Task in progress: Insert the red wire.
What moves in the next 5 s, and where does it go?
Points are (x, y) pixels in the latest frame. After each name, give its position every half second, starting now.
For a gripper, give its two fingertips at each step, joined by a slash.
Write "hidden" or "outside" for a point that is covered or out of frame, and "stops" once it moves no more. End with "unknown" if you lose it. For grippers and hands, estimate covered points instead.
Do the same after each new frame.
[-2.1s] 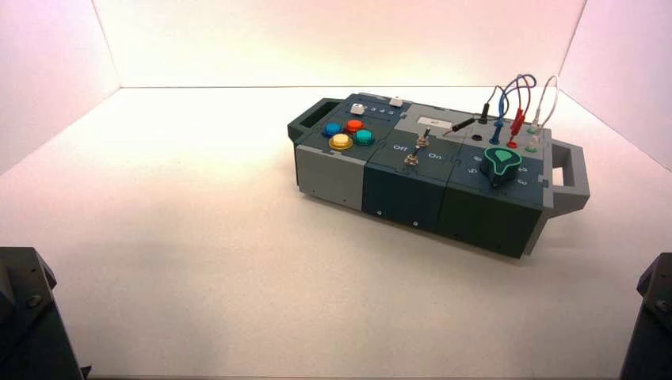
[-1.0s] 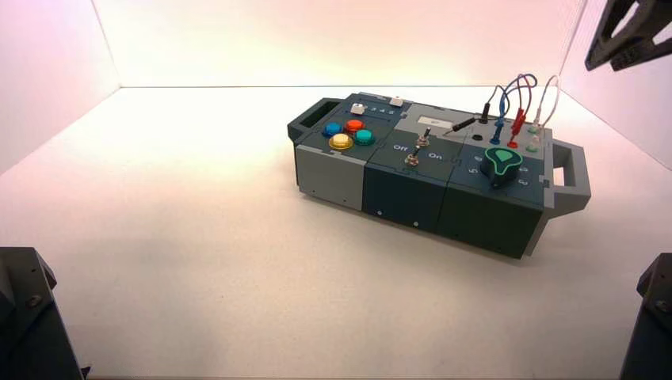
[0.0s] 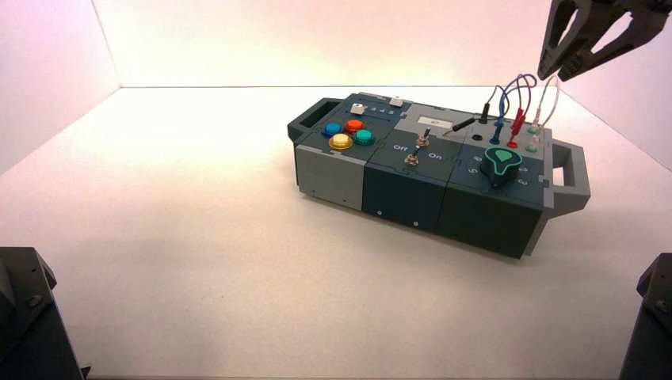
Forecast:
robot's right gripper: (537, 56)/(599, 66) (522, 76)/(580, 80) (513, 87)/(570, 88) (506, 93)/(561, 92) (505, 100)/(559, 99) (502, 112)/(555, 110) (500, 115)/(552, 113) (495, 115)/(546, 113) (497, 118)/(547, 115) (500, 121)/(551, 118) (497, 116)/(546, 114)

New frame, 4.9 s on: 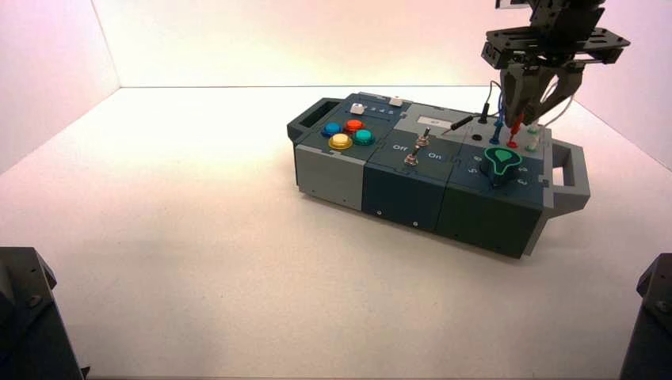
red wire plug: (517, 125) (521, 125) (530, 129) (528, 128) (529, 128) (531, 128) (533, 128) (535, 127) stops
robot's right gripper: (497, 116)/(547, 114) (502, 118)/(540, 117) (521, 127)/(521, 127) (517, 126)/(524, 126) (505, 124)/(535, 122) (513, 124)/(543, 121) (517, 121)/(547, 118) (519, 123)/(547, 120) (528, 125)/(542, 124) (532, 117)/(546, 115) (527, 115)/(541, 114)

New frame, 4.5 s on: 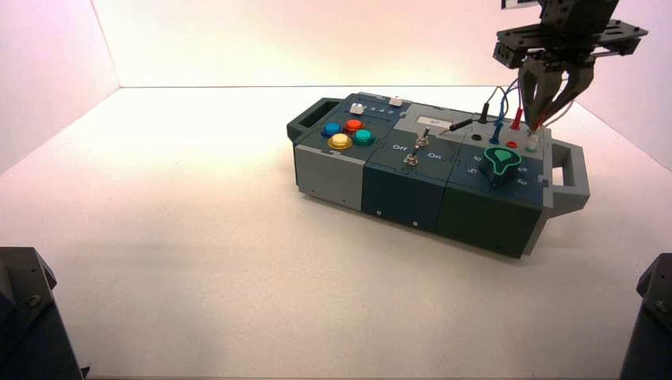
red wire plug: (539, 122) (534, 122) (529, 122) (524, 123) (525, 124) (525, 126) (522, 129) (517, 132) stops
robot's right gripper: (532, 117)/(546, 115) (527, 115)/(541, 114) (513, 114)/(527, 113) (515, 118)/(528, 117) (516, 123)/(530, 122) (513, 126)/(527, 125) (511, 126)/(524, 125) (508, 128)/(521, 127) (506, 132)/(519, 131) (506, 134)/(519, 133) (498, 132)/(527, 129)

